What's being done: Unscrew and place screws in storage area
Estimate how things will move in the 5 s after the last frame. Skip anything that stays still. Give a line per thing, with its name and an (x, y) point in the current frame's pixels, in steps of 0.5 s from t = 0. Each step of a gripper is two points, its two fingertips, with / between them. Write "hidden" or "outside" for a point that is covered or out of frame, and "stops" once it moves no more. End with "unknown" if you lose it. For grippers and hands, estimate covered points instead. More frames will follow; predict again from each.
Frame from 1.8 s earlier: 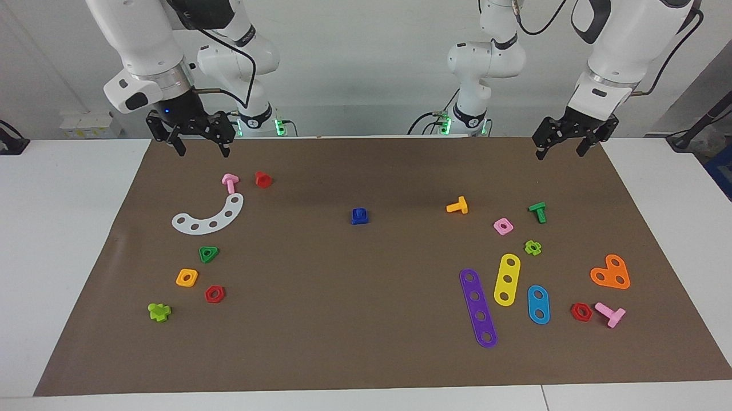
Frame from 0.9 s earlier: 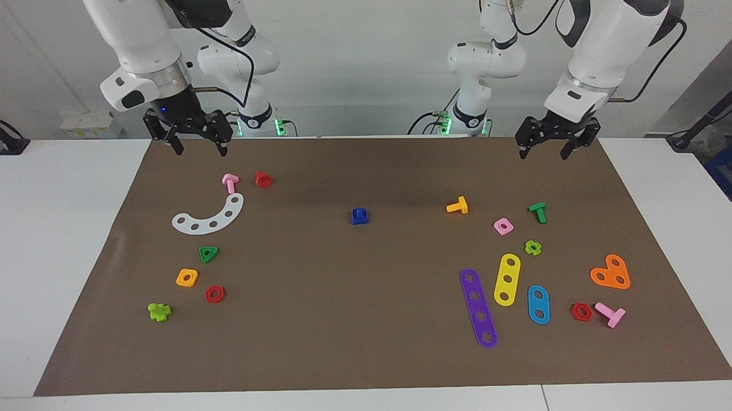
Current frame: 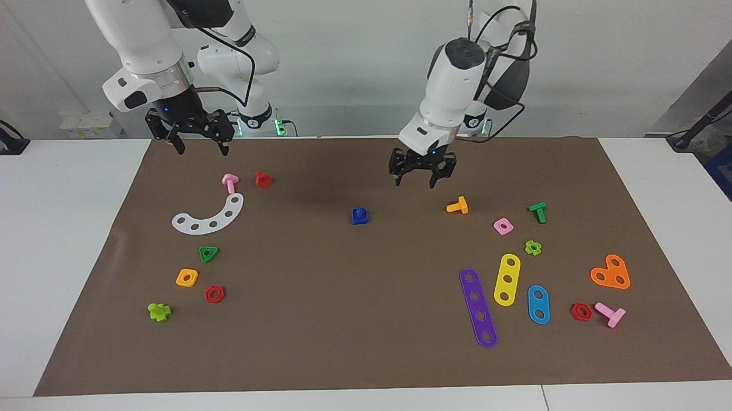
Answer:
blue square nut: (359, 213) (359, 213) (359, 213) (361, 214) (360, 213) (359, 211) hidden hidden hidden (465, 240) (465, 240)
robot's left gripper: (373, 198)/(403, 199) (345, 212)/(372, 213) (347, 219)/(371, 220) (351, 221)/(371, 222) (354, 221)/(368, 222) (350, 216)/(365, 216) (379, 229)/(394, 228) (442, 247)/(457, 247) (458, 246)/(474, 248) (480, 239)/(510, 240) (540, 197)/(571, 193)
robot's right gripper: (184, 151)/(225, 153) (185, 151)/(226, 153) (186, 151)/(226, 152) (186, 151)/(227, 152) (187, 151)/(227, 152) (187, 151)/(227, 152) (201, 152)/(242, 152) (249, 168)/(287, 166) (277, 185)/(311, 182) (329, 209)/(358, 206) (354, 215)/(376, 212)

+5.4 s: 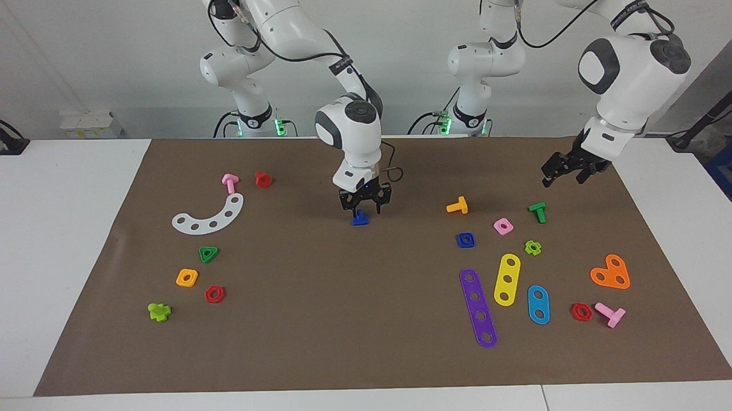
blue triangular-head screw: (360, 218) (354, 223) (329, 235) (276, 256) (247, 265) (241, 267) stops
robot's left gripper: (555, 172)/(589, 167) (559, 158)/(598, 152) (548, 169)/(586, 164) (554, 172)/(591, 167) (561, 165)/(599, 160) (563, 170)/(601, 165) (556, 170)/(594, 164) stops
robot's right gripper: (354, 217)/(373, 215) (357, 220)/(363, 219) (326, 236)/(332, 236) (270, 256)/(277, 256) (237, 263)/(244, 264) (223, 259)/(252, 261) (200, 209)/(236, 212) (172, 176)/(213, 179) (176, 171)/(216, 175) (176, 163)/(217, 166) (183, 161)/(224, 164)

